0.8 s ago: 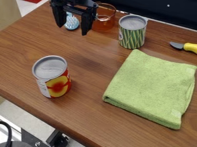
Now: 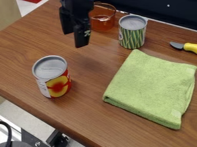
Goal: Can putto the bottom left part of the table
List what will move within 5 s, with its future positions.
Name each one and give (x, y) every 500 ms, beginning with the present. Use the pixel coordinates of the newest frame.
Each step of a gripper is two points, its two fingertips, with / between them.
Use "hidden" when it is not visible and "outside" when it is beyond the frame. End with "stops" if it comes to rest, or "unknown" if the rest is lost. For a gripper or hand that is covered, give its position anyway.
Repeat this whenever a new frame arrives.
red and yellow peach can: (52, 77) (50, 77) (49, 78) (47, 77) (42, 68) (41, 61) (36, 54) (31, 48) (28, 45) stops
black robot gripper: (68, 33)/(82, 47) (66, 45)/(74, 62) (65, 57)/(67, 78) (62, 66)/(60, 91) (55, 59)/(50, 82) (51, 53)/(46, 75) (47, 45)/(42, 65) (42, 38)/(38, 57) (40, 35)/(36, 53) (49, 37)/(45, 53) (70, 37)/(69, 54)

